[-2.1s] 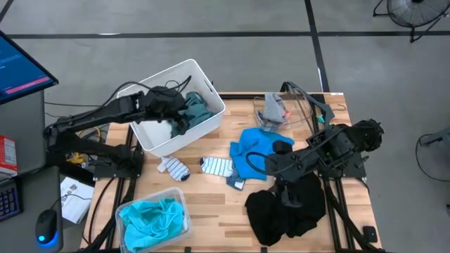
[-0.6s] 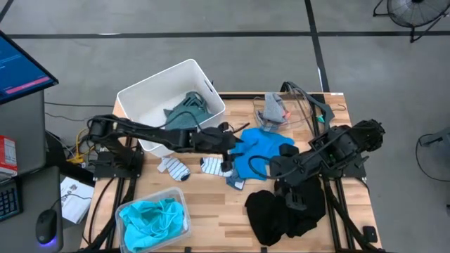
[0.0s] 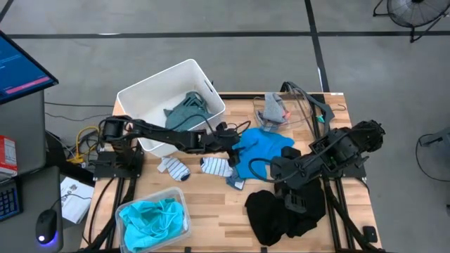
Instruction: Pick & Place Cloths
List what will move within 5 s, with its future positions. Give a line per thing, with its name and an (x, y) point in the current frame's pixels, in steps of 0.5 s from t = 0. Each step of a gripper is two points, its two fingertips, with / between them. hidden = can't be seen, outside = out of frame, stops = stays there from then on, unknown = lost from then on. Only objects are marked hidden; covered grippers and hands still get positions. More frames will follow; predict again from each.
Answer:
bright blue cloth: (258, 152) (258, 152) (258, 152) (259, 153) (237, 157) (186, 179) (175, 193) (170, 199) (161, 209) (165, 210) (165, 217)
robot's left gripper: (241, 138)/(245, 147) (240, 142)/(244, 151) (237, 146)/(242, 154) (241, 151)/(241, 151) (237, 140)/(237, 140) (157, 165)/(157, 165) (159, 188)/(159, 188) (166, 199)/(166, 199) (127, 236)/(127, 236) (155, 209)/(155, 209) (156, 215)/(156, 215)
robot's right gripper: (276, 196)/(276, 181) (278, 198)/(276, 182) (277, 199)/(275, 183) (274, 199)/(272, 183) (271, 200)/(269, 184) (262, 192)/(261, 176) (261, 190)/(260, 174) (258, 189)/(258, 174) (254, 181)/(255, 165) (248, 174)/(250, 159) (242, 162)/(245, 147)

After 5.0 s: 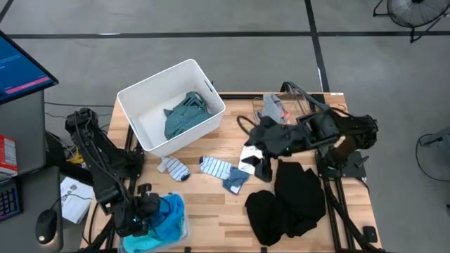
robot's left gripper: (156, 215)/(156, 215) (146, 224)/(145, 232) (140, 231)/(141, 237) (174, 194)/(172, 199) (178, 225)/(178, 225) (170, 226)/(170, 226) (164, 228)/(164, 229) (158, 213)/(157, 216) (137, 145)/(129, 158) (141, 134)/(135, 149) (141, 134)/(135, 149)
robot's right gripper: (242, 162)/(245, 147) (253, 155)/(255, 141) (256, 157)/(256, 142) (251, 155)/(254, 141) (251, 155)/(254, 142) (251, 155)/(253, 141) (252, 156)/(254, 142) (251, 156)/(253, 142) (254, 152)/(260, 140) (261, 145)/(268, 135) (251, 147)/(259, 140)

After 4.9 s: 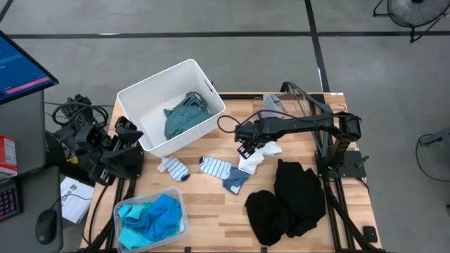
white cloth: (257, 154) (258, 154) (244, 155) (224, 136) (203, 138) (200, 177) (201, 200) (196, 206) (180, 213) (163, 220) (145, 228)
dark blue sock: (236, 180) (236, 180) (232, 185) (229, 188) (229, 188) (229, 188) hidden hidden hidden hidden hidden
robot's left gripper: (141, 134)/(135, 148) (140, 136)/(133, 150) (150, 127)/(149, 139) (152, 127)/(153, 137) (156, 155)/(155, 167) (150, 176)/(148, 189) (172, 176)/(170, 199) (189, 186)/(185, 208) (188, 203)/(186, 209) (154, 230)/(154, 230) (133, 219)/(133, 219)
robot's right gripper: (250, 146)/(258, 139) (257, 149)/(264, 144) (251, 152)/(251, 152) (226, 127)/(226, 127) (218, 106)/(218, 106) (207, 165)/(207, 165) (207, 198)/(207, 198) (201, 197)/(201, 197) (200, 202)/(200, 201) (197, 200)/(197, 198) (202, 200)/(202, 198)

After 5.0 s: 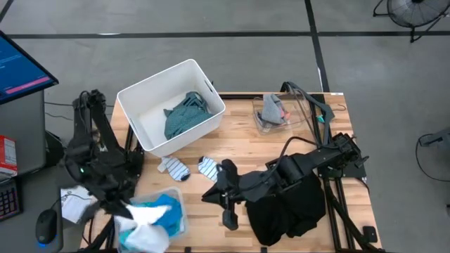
white cloth: (145, 228) (156, 218) (155, 221) (155, 221) (155, 221) (152, 223) stops
dark blue sock: hidden (229, 188) (229, 188) (229, 188) (226, 190) (234, 178) (246, 154) (272, 113) (288, 115) (289, 116) (292, 115)
robot's left gripper: (133, 219)/(133, 219) (147, 217)/(147, 217) (144, 226)/(144, 227) (145, 220)/(142, 234) (143, 220)/(142, 235) (131, 228)/(129, 241) (150, 209)/(142, 218) (162, 194)/(154, 205) (165, 188)/(158, 199) (167, 191)/(161, 203) (178, 175)/(176, 190)
robot's right gripper: (202, 200)/(202, 198) (216, 193)/(216, 191) (223, 169)/(227, 164) (229, 177)/(237, 168) (230, 188)/(236, 177) (235, 184)/(235, 183) (246, 144)/(246, 144) (291, 87)/(291, 87) (287, 101)/(287, 101) (283, 114)/(291, 111) (268, 111)/(278, 105)

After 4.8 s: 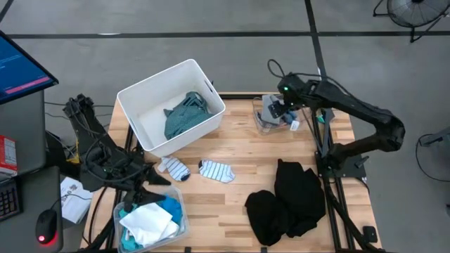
striped sock: (174, 168) hidden (174, 168) (174, 168) (174, 168) (174, 168) (174, 168) (177, 168) (198, 174) (203, 161) (202, 155)
robot's left gripper: (171, 185)/(166, 198) (200, 167)/(203, 176) (205, 183)/(200, 192) (199, 174)/(192, 182) (190, 173)/(178, 181) (182, 170)/(171, 178) (185, 170)/(175, 178) (186, 175)/(185, 175) (203, 172)/(203, 172) (210, 154)/(210, 155) (211, 152)/(211, 152)
robot's right gripper: (275, 108)/(286, 102) (263, 133)/(272, 125) (263, 144)/(271, 136) (263, 149)/(272, 140) (265, 155)/(273, 145) (266, 156)/(273, 145) (266, 155)/(273, 144) (265, 156)/(272, 145) (261, 156)/(268, 145) (214, 161)/(220, 147) (201, 161)/(207, 146)

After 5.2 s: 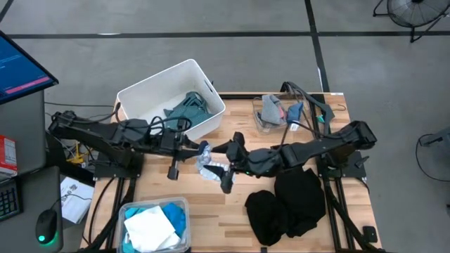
striped sock: (204, 156) (207, 151) (224, 127) (262, 112) (279, 109) stops
striped sock: (217, 171) (217, 171) (217, 171) (217, 171) (217, 171) (217, 171) (217, 171) (217, 172) (218, 173) (222, 172) (200, 134)
robot's left gripper: (209, 151)/(209, 151) (212, 151)/(212, 152) (214, 131)/(214, 132) (212, 113)/(215, 121) (213, 127)/(215, 135) (215, 144)/(215, 159) (230, 161)/(230, 174) (228, 164)/(229, 175) (225, 170)/(225, 179) (227, 173)/(227, 173) (204, 130)/(204, 130)
robot's right gripper: (203, 165)/(209, 150) (204, 154)/(210, 141) (219, 125)/(220, 125) (285, 95)/(285, 95) (288, 109)/(289, 109) (280, 110)/(289, 105) (271, 116)/(282, 110) (264, 142)/(275, 135) (255, 154)/(265, 146) (257, 158)/(265, 147) (224, 152)/(229, 137)

